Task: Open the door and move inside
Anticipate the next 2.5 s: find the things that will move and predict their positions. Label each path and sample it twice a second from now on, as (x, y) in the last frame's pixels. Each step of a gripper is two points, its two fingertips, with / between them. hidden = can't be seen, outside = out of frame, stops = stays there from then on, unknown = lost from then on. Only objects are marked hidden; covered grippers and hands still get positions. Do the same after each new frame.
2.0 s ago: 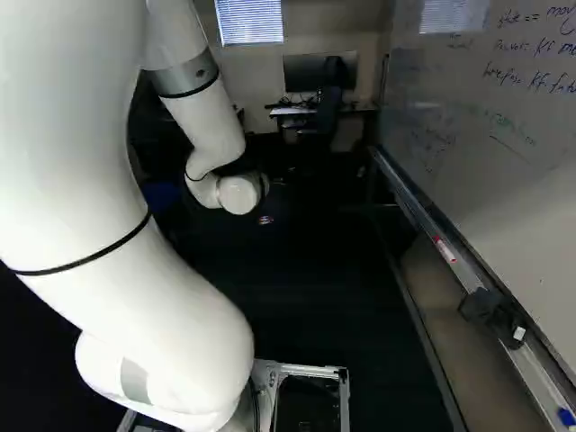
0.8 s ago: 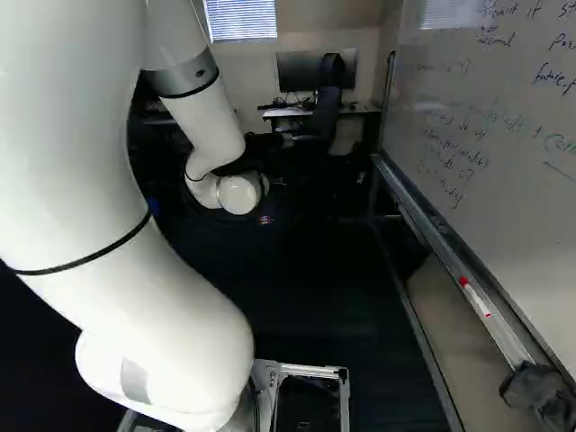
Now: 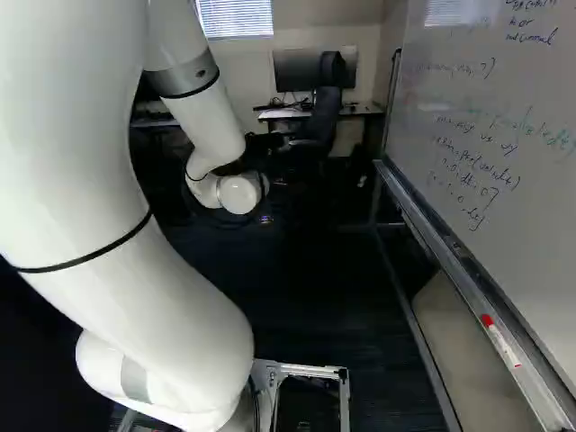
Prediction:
black robot gripper: (255, 161)/(281, 162) (253, 163)/(280, 164) (252, 166)/(280, 167) (250, 170)/(280, 171) (247, 181)/(279, 183) (245, 188)/(279, 190)

